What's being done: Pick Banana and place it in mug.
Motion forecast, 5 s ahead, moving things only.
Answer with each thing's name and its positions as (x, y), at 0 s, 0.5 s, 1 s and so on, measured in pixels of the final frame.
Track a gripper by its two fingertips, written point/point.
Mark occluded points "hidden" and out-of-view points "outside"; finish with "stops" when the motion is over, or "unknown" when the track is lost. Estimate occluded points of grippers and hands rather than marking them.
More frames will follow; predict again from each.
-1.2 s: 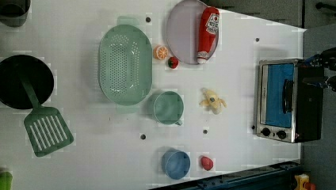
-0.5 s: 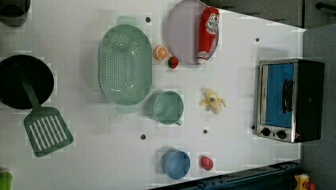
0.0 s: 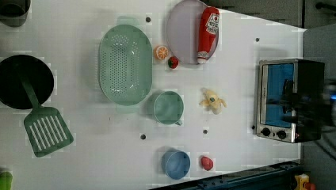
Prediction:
peeled banana plush toy: (213, 101) (213, 101) (213, 101) (213, 101) (220, 101) (259, 102) (274, 109) (211, 130) (184, 118) (177, 114) (168, 109)
black robot gripper: (264, 102)/(282, 119) (227, 110)/(244, 117) (214, 103)/(227, 105) (208, 104)/(213, 105) (216, 103)/(221, 104) (253, 104)/(258, 105) (267, 111)/(272, 113) (206, 132)/(210, 134) (180, 121)/(184, 122) (172, 116)/(176, 117) (181, 103)/(198, 117)

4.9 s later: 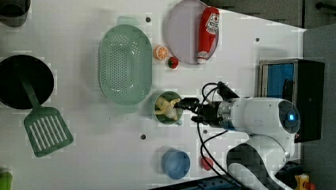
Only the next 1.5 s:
black robot gripper: (174, 105)/(191, 119) (201, 96)/(221, 113) (290, 81)/(301, 106) (315, 81)/(325, 108)

